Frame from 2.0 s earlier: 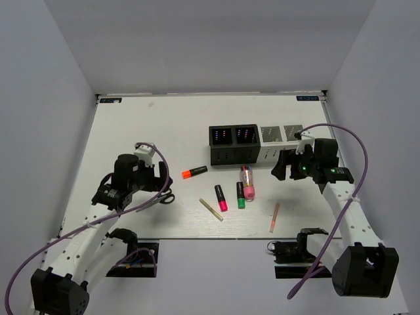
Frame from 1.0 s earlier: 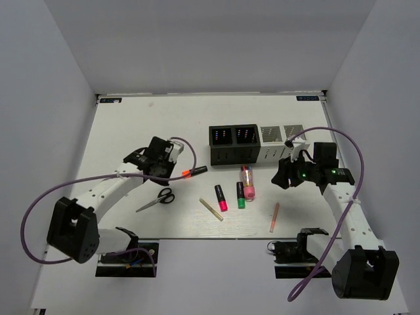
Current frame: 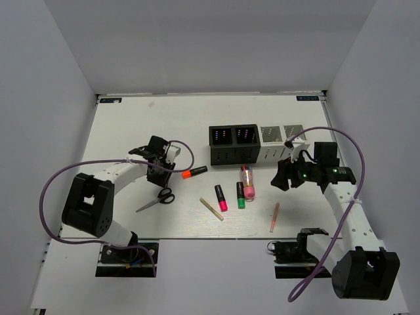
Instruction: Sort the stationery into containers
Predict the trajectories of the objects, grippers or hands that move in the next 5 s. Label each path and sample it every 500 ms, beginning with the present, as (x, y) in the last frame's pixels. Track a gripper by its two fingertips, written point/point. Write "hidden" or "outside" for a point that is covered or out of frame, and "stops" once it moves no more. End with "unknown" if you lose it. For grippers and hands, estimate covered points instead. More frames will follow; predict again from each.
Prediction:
black-handled scissors: (159, 199) (159, 199) (159, 199) (164, 190) (204, 138) (224, 115) (225, 127) hidden hidden hidden (222, 144)
robot's left gripper: (161, 184)/(166, 187) (161, 186)/(166, 189) (162, 188)/(165, 190) (163, 181)/(163, 181) (203, 117)/(203, 117) (220, 101)/(220, 101) (215, 116)/(226, 120) (223, 110)/(232, 115) (234, 140)/(248, 145) (232, 176)/(247, 177) (239, 183)/(254, 183)
robot's right gripper: (271, 182)/(282, 176) (271, 182)/(282, 176) (271, 183)/(282, 176) (270, 184)/(284, 175) (272, 181)/(278, 177) (272, 182)/(277, 178) (270, 183)/(278, 177) (270, 183)/(279, 177) (274, 181)/(279, 178) (276, 178)/(291, 175) (277, 176)/(291, 174)

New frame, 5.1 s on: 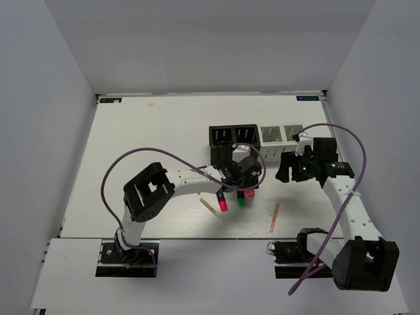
clear tube with pink cap: (247, 182) (249, 182) (250, 182) (250, 182) (251, 182) (252, 181) (247, 166) (246, 146) (247, 136) (247, 133) (245, 134)
green-capped highlighter: (240, 195) (240, 195) (239, 195) (238, 195) (238, 199) (238, 203) stops
robot's left gripper: (240, 182)/(255, 182) (237, 178)/(253, 179) (237, 176)/(253, 176) (240, 176)/(252, 176) (244, 186)/(255, 187) (245, 169)/(258, 171) (238, 153)/(251, 155) (239, 131)/(252, 132) (246, 116)/(259, 117) stops
robot's right gripper: (276, 176)/(291, 174) (276, 176)/(291, 173) (276, 176)/(290, 173) (276, 175)/(290, 173) (276, 175)/(290, 173) (277, 175)/(290, 172) (271, 175)/(279, 171) (261, 178)/(269, 172) (259, 168)/(264, 162) (266, 164)/(266, 164) (270, 162)/(270, 162)

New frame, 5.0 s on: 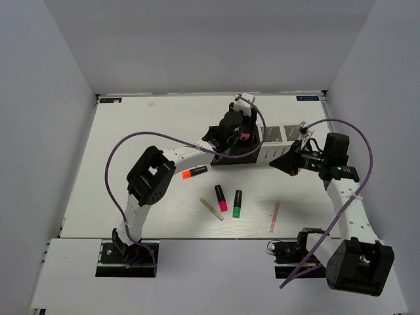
robot's left gripper: (245, 113)/(256, 116) (244, 116)/(255, 120) (244, 119)/(255, 122) (244, 120)/(257, 124) (246, 120)/(261, 125) (231, 114)/(232, 114) (154, 180)/(170, 179) (140, 187)/(158, 186) (138, 185)/(156, 183) stops
robot's right gripper: (270, 162)/(270, 162) (272, 163)/(272, 163) (272, 164)/(273, 164) (272, 165)/(273, 165) (271, 169)/(275, 163) (275, 163)/(277, 161) (263, 161)/(263, 161) (239, 204)/(252, 195) (234, 196)/(240, 195) stops

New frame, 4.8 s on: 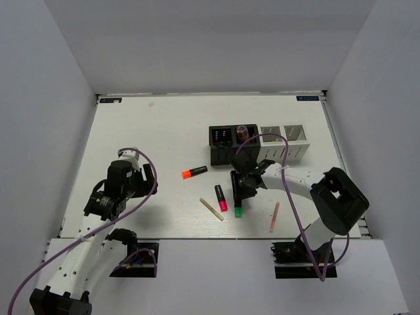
green-capped highlighter: (238, 204) (239, 203) (241, 201) (241, 201) (240, 200) (248, 206) (252, 178) (263, 144) (265, 131) (271, 131) (270, 132)
robot's right gripper: (234, 198)/(241, 197) (234, 197)/(241, 196) (236, 196)/(243, 194) (235, 195)/(241, 193) (235, 194)/(239, 192) (241, 201)/(245, 199) (242, 171)/(246, 169) (256, 131)/(261, 128) (259, 116)/(264, 114) (267, 119)/(271, 118) (267, 120)/(272, 119)

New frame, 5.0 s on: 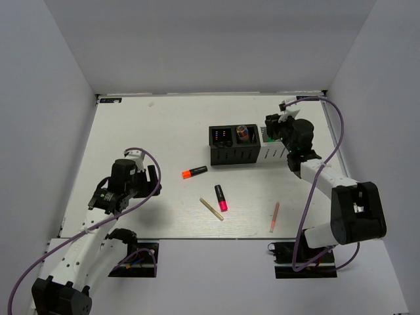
orange-capped highlighter: (195, 172) (195, 172) (195, 172) (195, 172) (195, 172) (194, 171) (190, 172) (195, 164) (237, 138) (274, 118) (275, 125)
robot's left gripper: (143, 187)/(160, 186) (161, 183)/(163, 184) (175, 167)/(186, 173) (189, 159)/(199, 167) (191, 163)/(200, 171) (193, 166)/(199, 174) (190, 169)/(194, 173) (191, 167)/(195, 171) (239, 133)/(243, 137) (277, 112)/(281, 115) (274, 120)/(279, 123)
robot's right gripper: (267, 120)/(272, 119) (264, 126)/(275, 123) (261, 138)/(270, 133) (258, 163)/(264, 156) (261, 163)/(267, 156) (264, 162)/(270, 155) (266, 161)/(271, 155) (270, 159)/(270, 159) (286, 150)/(286, 150) (296, 147)/(296, 147) (299, 148)/(299, 148)

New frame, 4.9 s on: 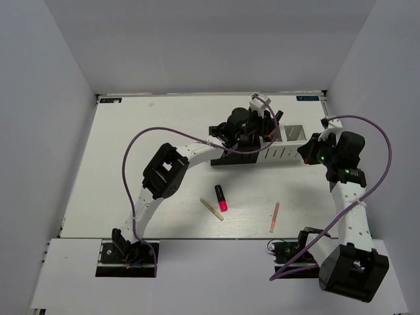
pink-capped highlighter: (221, 198) (221, 198) (221, 198) (221, 198) (221, 198) (221, 198) (221, 198) (221, 198) (222, 197) (230, 176) hidden
robot's left gripper: (274, 120)/(279, 123) (275, 119)/(279, 122) (272, 124)/(280, 129) (274, 122)/(280, 127) (199, 150)/(213, 156) (141, 185)/(160, 182) (141, 190)/(160, 186) stops
robot's right gripper: (299, 148)/(299, 148) (300, 149)/(300, 149) (299, 150)/(300, 150) (287, 152)/(302, 150) (262, 166)/(262, 166) (225, 209)/(235, 197) (216, 196)/(227, 187) (216, 195)/(223, 190) (217, 195)/(221, 192) (222, 182)/(226, 178) (256, 128)/(261, 125)

